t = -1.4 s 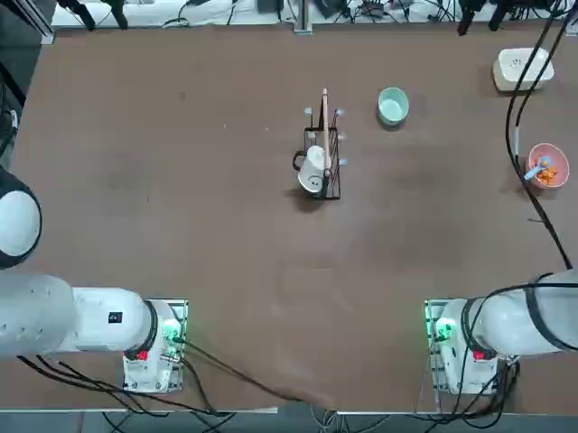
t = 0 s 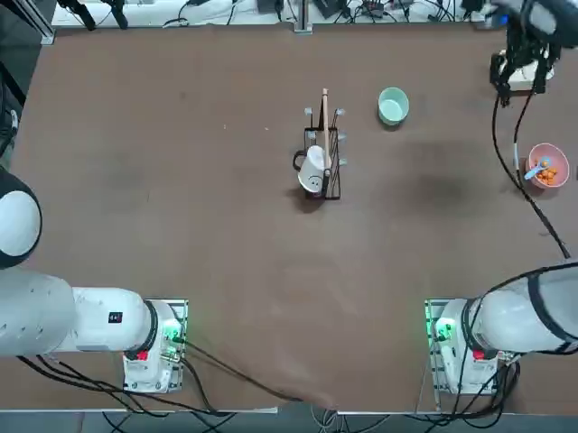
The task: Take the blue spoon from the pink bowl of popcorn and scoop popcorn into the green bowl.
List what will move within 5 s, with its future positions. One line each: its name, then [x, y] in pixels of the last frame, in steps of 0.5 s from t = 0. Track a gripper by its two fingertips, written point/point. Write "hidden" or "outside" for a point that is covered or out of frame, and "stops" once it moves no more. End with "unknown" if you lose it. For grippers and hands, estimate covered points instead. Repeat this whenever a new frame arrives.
right gripper: [505, 106]/[539, 93] [510, 130]/[540, 115] [516, 154]/[540, 138] [518, 172]/[538, 155] [520, 180]/[536, 162] [523, 181]/[534, 166] [527, 180]/[533, 170] [529, 179]/[533, 173] stops

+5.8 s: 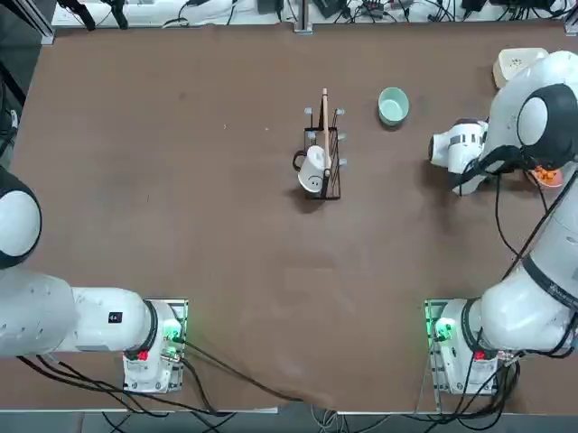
blue spoon: hidden hidden hidden hidden hidden hidden hidden hidden [392, 96] [408, 97] [450, 103]
right gripper: [529, 167]/[532, 163] [512, 144]/[514, 140] [494, 121]/[497, 117] [450, 111]/[453, 107] [410, 102]/[413, 99] [387, 100]/[390, 96] [381, 97]/[384, 94] [384, 92]/[387, 89] [390, 88]/[393, 86] [406, 92]/[409, 90] [446, 101]/[449, 98]

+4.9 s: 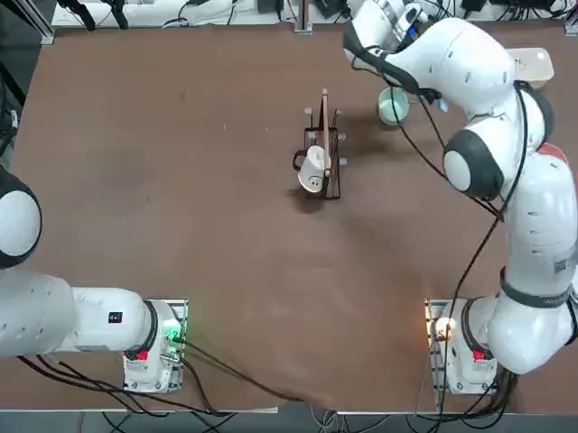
blue spoon: [438, 101] [486, 108] hidden hidden hidden hidden [534, 162] stops
right gripper: [433, 99]/[437, 97] [482, 108]/[485, 104] [521, 127]/[523, 123] [530, 150]/[532, 146] [527, 161]/[534, 156] [522, 157]/[537, 149] [517, 149]/[541, 138] [500, 127]/[531, 122] [484, 91]/[516, 92] [476, 51]/[509, 56] [463, 21]/[497, 23]

